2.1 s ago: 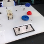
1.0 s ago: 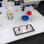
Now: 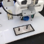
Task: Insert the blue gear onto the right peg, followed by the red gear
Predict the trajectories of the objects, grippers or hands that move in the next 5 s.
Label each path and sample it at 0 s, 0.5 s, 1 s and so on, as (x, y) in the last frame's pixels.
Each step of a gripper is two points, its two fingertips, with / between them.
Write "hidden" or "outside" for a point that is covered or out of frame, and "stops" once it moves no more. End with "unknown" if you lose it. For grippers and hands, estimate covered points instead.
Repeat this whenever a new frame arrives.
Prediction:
blue gear: (26, 18) (28, 18) (29, 17) (31, 15) (32, 16) (32, 20) (30, 24) (30, 26) (30, 25) (28, 25) (28, 27)
robot gripper: (23, 20)/(32, 18) (24, 20)/(31, 18) (25, 19)/(32, 17) (27, 17)/(34, 15) (28, 18)/(36, 16) (27, 22)/(36, 21) (26, 27)/(35, 25) (25, 28)/(34, 26) (25, 27)/(34, 25) (24, 27)/(33, 25) (24, 29)/(32, 27)

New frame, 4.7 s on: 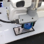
blue gear: (28, 26) (27, 28) (27, 28) stops
robot gripper: (24, 28)/(32, 26) (24, 30)/(32, 28) (23, 30)/(33, 28) (23, 28)/(35, 25) (22, 21)/(34, 19) (23, 16)/(34, 14) (25, 13)/(34, 11) (27, 12)/(36, 11) (26, 14)/(35, 12) (26, 15)/(34, 13) (28, 14)/(33, 13)

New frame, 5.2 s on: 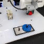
red gear: (30, 13) (33, 10) (34, 8) (34, 7) (36, 7) (38, 11) (38, 16) (35, 20) (31, 22) (30, 23) (29, 25)
robot gripper: (28, 14)/(32, 13) (30, 11)/(35, 10) (31, 9)/(36, 8) (31, 8)/(37, 7) (33, 9)/(39, 8) (35, 13)/(41, 11) (34, 18)/(41, 16) (31, 22)/(38, 21) (28, 24)/(35, 23) (27, 25)/(34, 24) (26, 27)/(33, 25)

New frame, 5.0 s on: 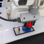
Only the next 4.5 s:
red gear: (29, 25) (29, 24) (29, 24) (29, 25) (29, 24) (29, 25) (29, 25) (28, 24) (28, 23) (28, 24)
robot gripper: (26, 27)/(33, 25) (26, 27)/(33, 25) (26, 26)/(33, 25) (26, 27)/(32, 25) (26, 26)/(32, 25) (26, 27)/(32, 25) (25, 27)/(32, 25) (25, 26)/(31, 25) (25, 25)/(31, 24) (25, 26)/(32, 24)

